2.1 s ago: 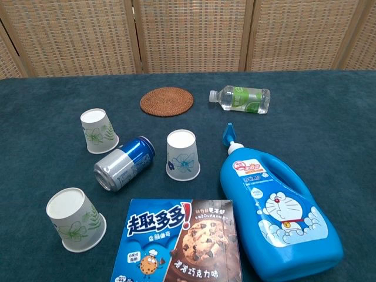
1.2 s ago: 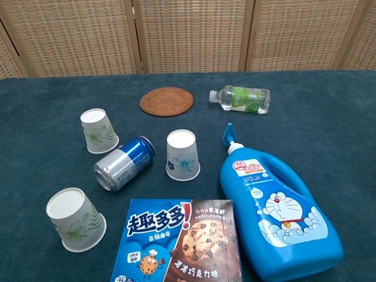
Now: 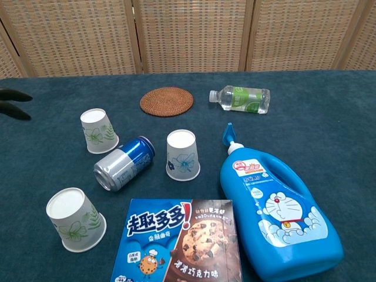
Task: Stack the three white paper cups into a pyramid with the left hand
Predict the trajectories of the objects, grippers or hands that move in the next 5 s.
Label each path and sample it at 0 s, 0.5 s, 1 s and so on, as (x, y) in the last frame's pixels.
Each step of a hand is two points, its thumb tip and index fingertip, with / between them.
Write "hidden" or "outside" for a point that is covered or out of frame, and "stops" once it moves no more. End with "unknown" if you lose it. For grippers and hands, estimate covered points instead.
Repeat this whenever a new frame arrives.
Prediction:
white paper cup with green flowers: (76, 220) (76, 220) (73, 220) (67, 213) (54, 173) (34, 130) (45, 127) (58, 129) (67, 132) stops
left robot hand: (0, 160)/(31, 119) (12, 210)/(74, 165) (35, 224)/(86, 184) (43, 217)/(74, 190) (31, 177)/(57, 152) (15, 133)/(35, 110) (29, 129)/(45, 108) (43, 130)/(56, 109) (51, 130)/(65, 107) (48, 119)/(68, 84) (64, 92)/(92, 50)

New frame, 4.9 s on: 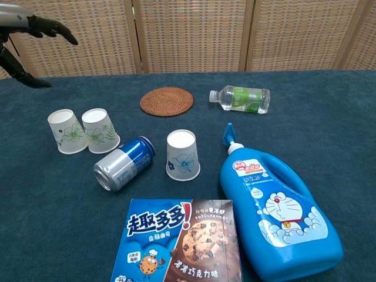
white paper cup with blue flowers: (183, 156) (183, 156) (183, 156) (183, 156) (178, 151) (148, 107) (68, 80) (53, 91) (62, 99) (66, 103) (66, 103)
left robot hand: (51, 85)/(77, 44) (117, 118)/(150, 75) (151, 139)/(181, 100) (167, 154)/(191, 122) (168, 151)/(183, 125) (136, 105)/(149, 81) (54, 78)/(65, 54) (38, 90)/(50, 66) (48, 96)/(62, 73) (51, 99)/(72, 73) outside

